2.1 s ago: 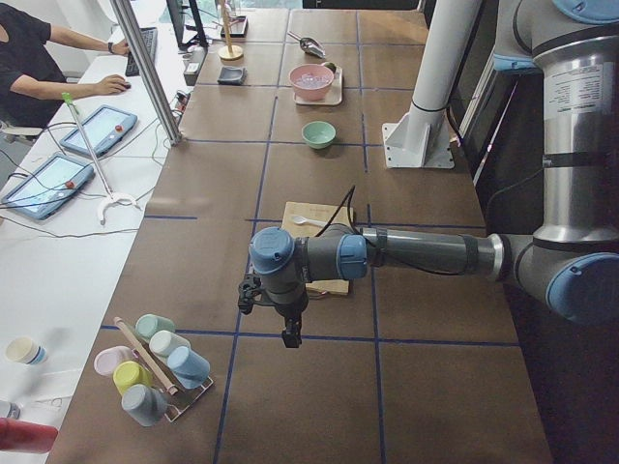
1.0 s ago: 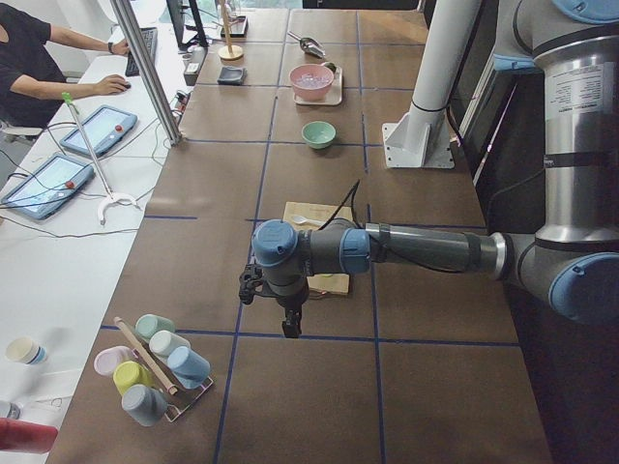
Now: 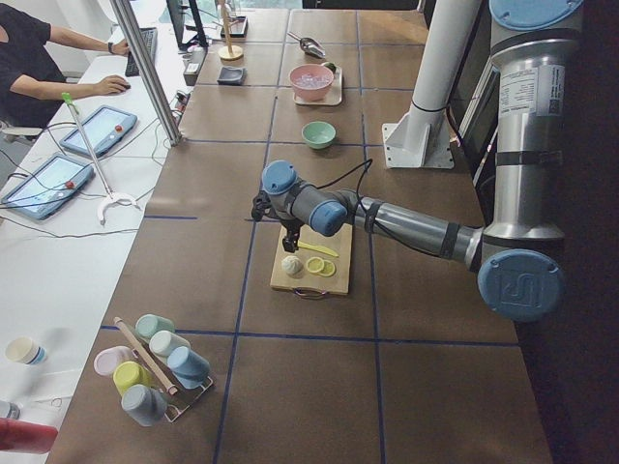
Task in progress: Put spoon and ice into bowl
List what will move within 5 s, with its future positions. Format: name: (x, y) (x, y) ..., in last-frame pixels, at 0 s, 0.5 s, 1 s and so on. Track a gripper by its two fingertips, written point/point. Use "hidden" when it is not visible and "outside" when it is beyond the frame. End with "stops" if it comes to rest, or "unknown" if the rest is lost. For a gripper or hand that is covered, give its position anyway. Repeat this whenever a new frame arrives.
white plastic spoon: hidden hidden (313, 222) (313, 222) (313, 222) (313, 222) (313, 221) (316, 217) (315, 196) (313, 158) (317, 130)
robot's left gripper: (296, 249)/(305, 223) (300, 229)/(308, 208) (305, 227)/(314, 210) (307, 228)/(315, 213) (309, 227)/(315, 217) (310, 227)/(314, 219) (312, 226)/(315, 220) (313, 224)/(315, 221) (315, 206)/(317, 203) (315, 156)/(316, 153) (317, 132)/(318, 129)

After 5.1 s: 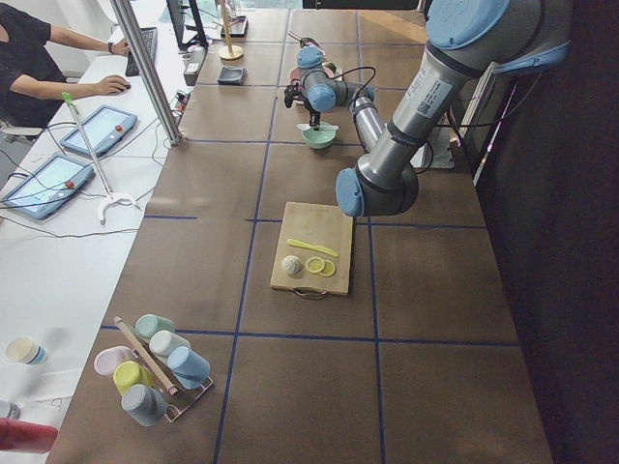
white plastic spoon: (317, 127) (321, 131) (325, 135) stops
robot's left gripper: (317, 131)/(318, 128) (324, 131)/(324, 128) (325, 132)/(326, 127) (322, 133)/(324, 119) (300, 148)/(303, 133) (286, 174)/(292, 157) (285, 201)/(293, 182) stops
robot's right gripper: (320, 12)/(316, 5) (320, 12)/(316, 6) (320, 13)/(316, 6) (319, 15)/(316, 9) (312, 30)/(313, 24) (304, 55)/(306, 48) (308, 79)/(310, 71) (312, 87)/(314, 78) (311, 87)/(312, 78) stops

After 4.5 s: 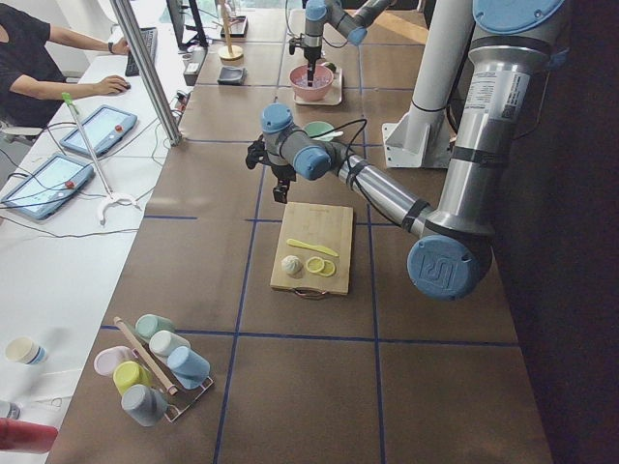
clear ice cube: (309, 83) (309, 83) (309, 83) (313, 104) (314, 116) (315, 127) (316, 138) stops
robot's left gripper: (285, 203)/(293, 183) (285, 203)/(293, 183) (284, 203)/(293, 183) (282, 215)/(292, 195) (282, 218)/(292, 196) (282, 218)/(292, 197) (278, 235)/(290, 214) (265, 279)/(280, 254) (263, 305)/(277, 276) (268, 307)/(280, 277) (272, 314)/(281, 282)
robot's right gripper: (311, 88)/(312, 80) (311, 85)/(311, 83) (309, 86)/(309, 83) (313, 106)/(314, 105) (313, 124)/(314, 122) (314, 125)/(318, 118) (305, 85)/(311, 79) (301, 41)/(303, 36) (308, 19)/(306, 12) (312, 11)/(309, 5) (310, 9)/(307, 3)

